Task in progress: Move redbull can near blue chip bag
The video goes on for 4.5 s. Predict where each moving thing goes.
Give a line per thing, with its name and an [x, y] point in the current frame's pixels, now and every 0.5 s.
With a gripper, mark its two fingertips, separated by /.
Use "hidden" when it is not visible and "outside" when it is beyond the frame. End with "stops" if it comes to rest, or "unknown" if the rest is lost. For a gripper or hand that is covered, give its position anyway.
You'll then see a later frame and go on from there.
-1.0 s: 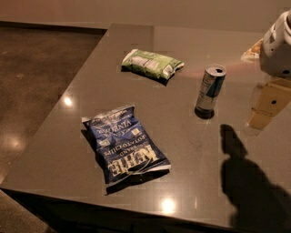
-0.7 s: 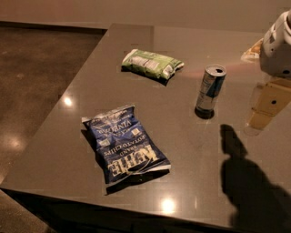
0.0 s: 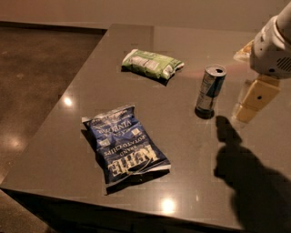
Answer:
Red Bull can: [210, 91] [210, 91] [210, 91] [210, 91] [209, 92] [198, 95] [187, 99] [177, 104] [170, 111] [167, 114]
robot gripper: [236, 124]/[236, 57] [224, 117]/[227, 58] [217, 108]/[226, 56] [214, 103]/[222, 63] [207, 94]/[210, 77] [196, 98]/[199, 80] [186, 101]/[188, 84] [176, 106]/[179, 88] [168, 115]/[171, 96] [166, 119]/[169, 99]

